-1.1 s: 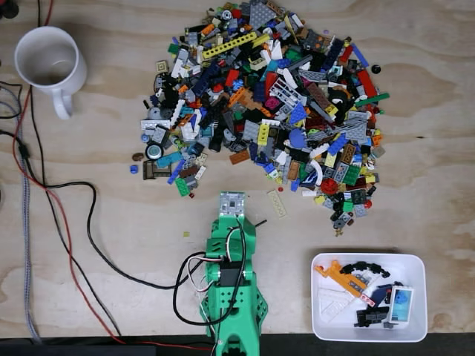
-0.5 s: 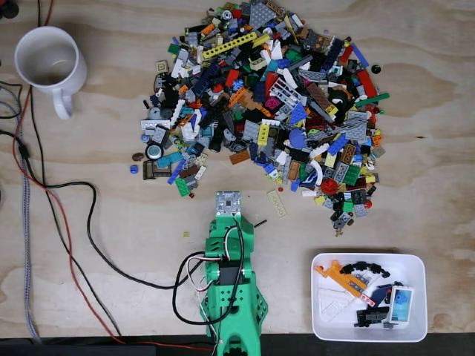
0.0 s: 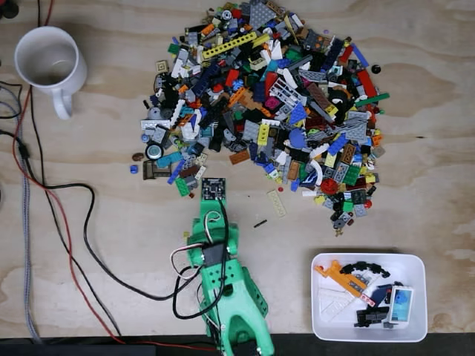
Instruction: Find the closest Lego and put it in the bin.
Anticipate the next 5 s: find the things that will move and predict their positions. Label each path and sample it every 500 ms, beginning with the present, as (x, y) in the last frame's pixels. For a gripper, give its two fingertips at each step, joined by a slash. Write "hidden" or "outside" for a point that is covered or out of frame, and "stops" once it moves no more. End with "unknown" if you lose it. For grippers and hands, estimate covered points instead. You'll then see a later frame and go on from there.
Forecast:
small lime green Lego piece: (186, 234) hidden hidden hidden hidden hidden hidden hidden hidden hidden (321, 285)
gripper: (215, 225)/(215, 225) (194, 247)/(193, 255) (186, 238)/(184, 245) (194, 235)/(192, 242) (194, 237)/(193, 241) (198, 233)/(197, 237) (243, 196)/(241, 199) (320, 225)/(317, 227) (353, 280)/(349, 282) (347, 245)/(346, 245) (231, 224)/(231, 224)

